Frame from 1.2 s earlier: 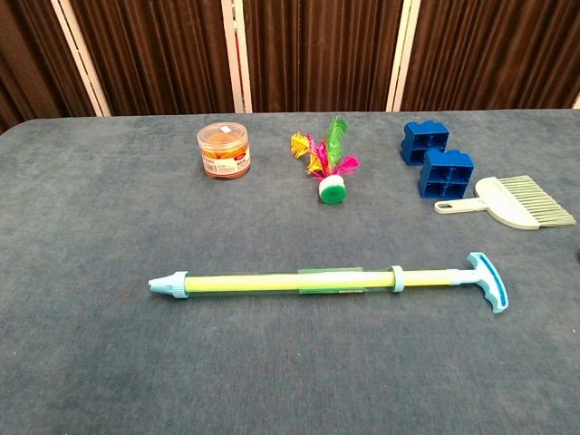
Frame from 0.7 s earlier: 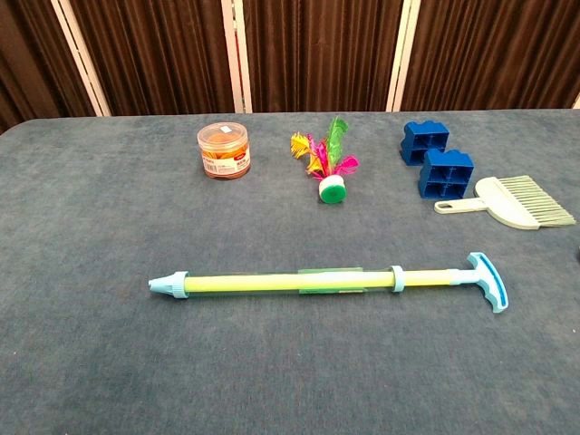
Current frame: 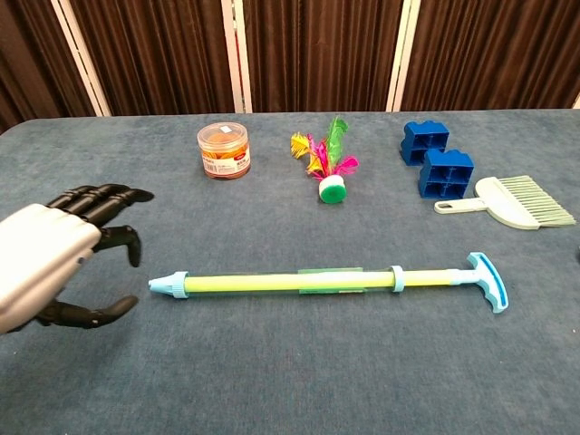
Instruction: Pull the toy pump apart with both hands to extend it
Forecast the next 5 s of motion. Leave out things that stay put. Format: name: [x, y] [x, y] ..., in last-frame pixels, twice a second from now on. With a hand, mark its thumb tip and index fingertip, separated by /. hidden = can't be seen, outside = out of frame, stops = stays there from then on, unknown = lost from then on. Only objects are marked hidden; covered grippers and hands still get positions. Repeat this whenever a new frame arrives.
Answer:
yellow and blue toy pump: [331, 281] [331, 281] [330, 259] [339, 252] [352, 271] [353, 278] [357, 282] [371, 274] [384, 244] [392, 214] [393, 201]
left robot hand: [137, 299]/[135, 265] [173, 300]/[174, 267] [198, 296]/[195, 267] [212, 294]/[207, 267] [216, 302]/[214, 273] [212, 307]/[211, 278] [208, 306]/[208, 278] [206, 302]/[208, 273] [194, 287]/[198, 256] [154, 270]/[161, 236] [123, 264]/[132, 230]
right robot hand: outside outside outside outside [505, 290]/[486, 235] [483, 296]/[468, 249] [474, 295]/[474, 263] [497, 273]/[516, 254] [536, 232]/[556, 212] outside outside

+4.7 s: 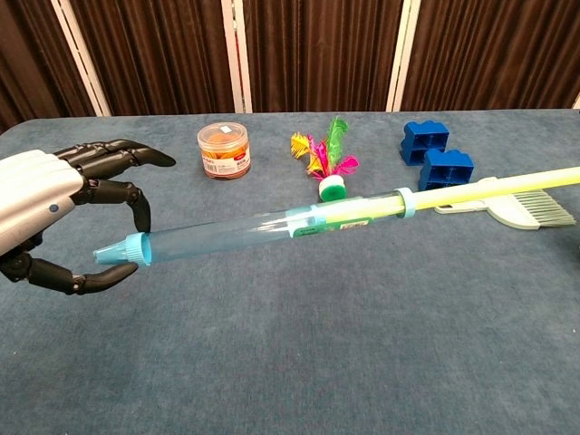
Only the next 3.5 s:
yellow and blue toy pump: [395, 205] [391, 198] [388, 193] [395, 228] [402, 269] [407, 302] [410, 314] [410, 314]
left robot hand: [136, 266]/[144, 231] [115, 264]/[124, 228] [97, 258]/[107, 224] [99, 252]/[132, 168] [85, 236]/[111, 132] [57, 231]/[81, 113] [27, 238]/[56, 116] outside

